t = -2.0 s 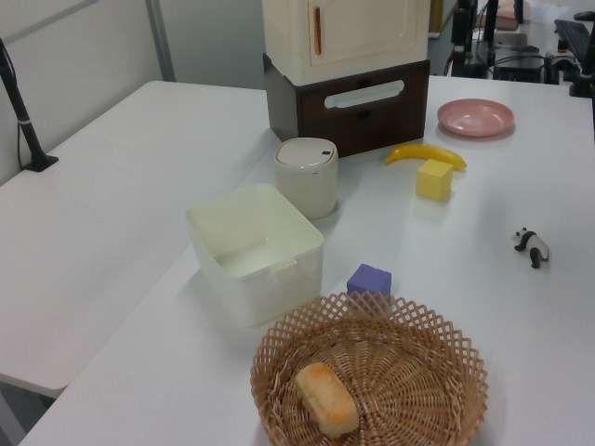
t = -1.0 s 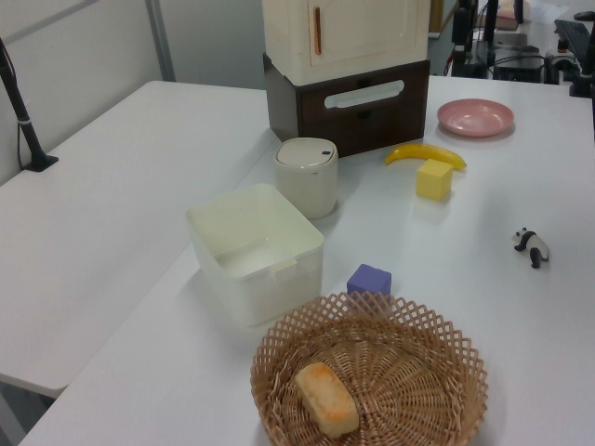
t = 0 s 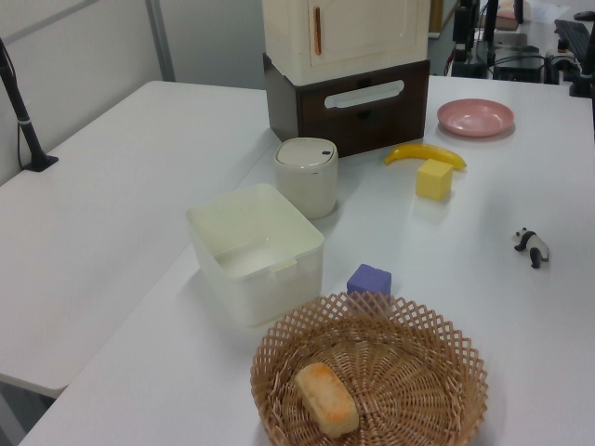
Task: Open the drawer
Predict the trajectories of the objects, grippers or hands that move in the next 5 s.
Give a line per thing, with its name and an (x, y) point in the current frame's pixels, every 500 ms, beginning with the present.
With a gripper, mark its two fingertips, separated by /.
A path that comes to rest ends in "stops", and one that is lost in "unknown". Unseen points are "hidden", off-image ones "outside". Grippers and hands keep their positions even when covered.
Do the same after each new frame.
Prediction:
gripper: (468, 47)/(461, 61) (468, 47)/(461, 61) (467, 49)/(460, 63) (442, 58)/(433, 74) (422, 63)/(415, 80) (405, 68)/(400, 90) (403, 69)/(398, 90) (389, 79)/(385, 102) (384, 84)/(383, 109) (381, 87)/(381, 112) (380, 93)/(381, 118)

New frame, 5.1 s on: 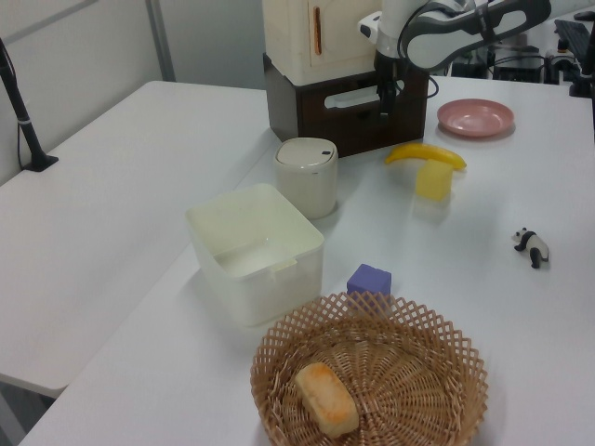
brown drawer with white handle: (354, 87) (354, 88) (356, 90) (361, 95) (366, 100) (371, 105) (375, 109) stops
gripper: (380, 93)/(381, 118) (380, 97)/(382, 119) (381, 104)/(382, 117) (387, 107)/(390, 120) (394, 115)/(398, 126) (399, 119)/(403, 130) (401, 123)/(406, 132) (408, 131)/(413, 140) (414, 115)/(417, 127) (451, 62)/(446, 79) (459, 57)/(450, 73)

